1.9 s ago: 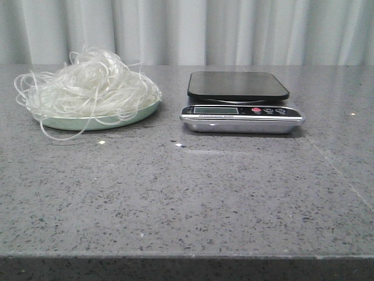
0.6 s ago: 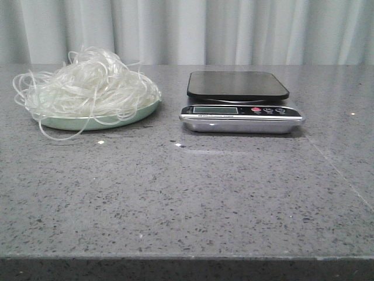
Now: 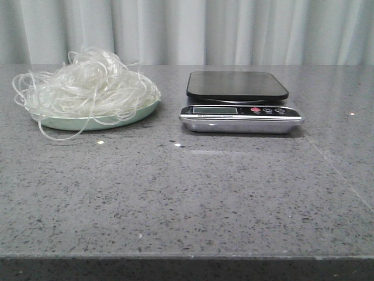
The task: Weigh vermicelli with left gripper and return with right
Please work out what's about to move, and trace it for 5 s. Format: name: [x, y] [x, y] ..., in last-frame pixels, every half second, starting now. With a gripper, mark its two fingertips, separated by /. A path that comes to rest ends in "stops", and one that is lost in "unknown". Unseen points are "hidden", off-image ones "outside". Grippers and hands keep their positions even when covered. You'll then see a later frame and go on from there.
white vermicelli bundle: [91, 90] [91, 90] [91, 90] [92, 92] [95, 93] [102, 78] [185, 26] [218, 51] [217, 65] [214, 65] [212, 64]
left gripper: outside outside outside [62, 77]/[106, 81] [76, 84]/[104, 87] [91, 54]/[112, 57] outside [214, 42]/[234, 43] outside outside outside

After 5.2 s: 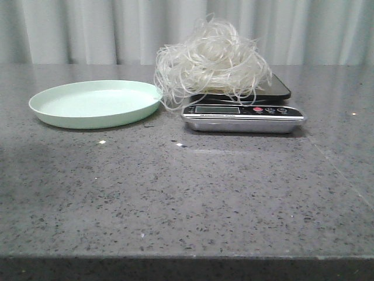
white vermicelli bundle: [212, 64] [212, 64] [212, 64] [212, 64] [212, 64] [212, 64] [212, 64] [210, 71] [200, 64] [131, 42] [106, 76]
right gripper: outside outside outside outside outside outside outside [206, 60]/[240, 59] [214, 53]/[237, 50] outside [93, 61]/[126, 62]

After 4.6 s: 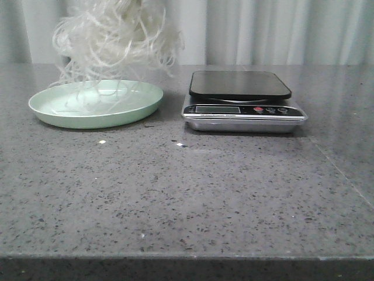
white vermicelli bundle: [117, 38] [104, 85] stops

